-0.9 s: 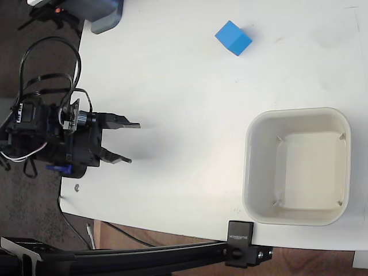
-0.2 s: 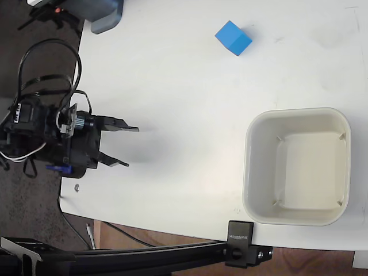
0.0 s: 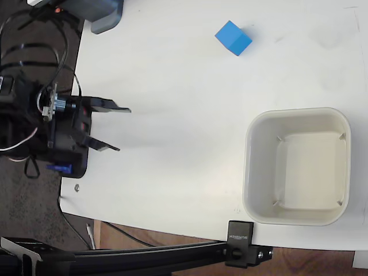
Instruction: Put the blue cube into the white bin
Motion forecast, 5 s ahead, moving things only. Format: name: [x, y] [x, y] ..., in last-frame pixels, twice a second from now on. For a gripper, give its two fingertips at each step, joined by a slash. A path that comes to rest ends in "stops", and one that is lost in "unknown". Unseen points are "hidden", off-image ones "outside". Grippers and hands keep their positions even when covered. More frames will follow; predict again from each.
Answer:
blue cube: [233, 38] [233, 38] [233, 38] [233, 38] [233, 38] [234, 38] [235, 37] [229, 35] [231, 72] [259, 143] [286, 160]
black robot gripper: [131, 110]/[120, 150] [197, 44]/[179, 85] [220, 16]/[202, 51] [226, 18]/[208, 50] [233, 20]/[213, 50] [239, 22]/[219, 49] [241, 23]/[225, 48] [238, 23]/[223, 47] [241, 58]/[224, 87] [270, 125]/[253, 162] [289, 146]/[273, 188]

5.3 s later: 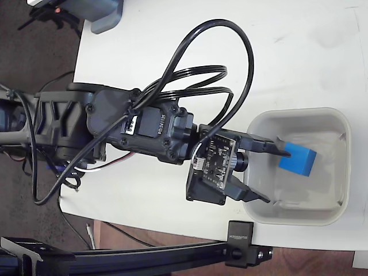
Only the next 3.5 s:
black robot gripper: [290, 155]/[270, 201] [207, 135]/[192, 176] [141, 120]/[130, 156] [140, 124]/[129, 159] stops

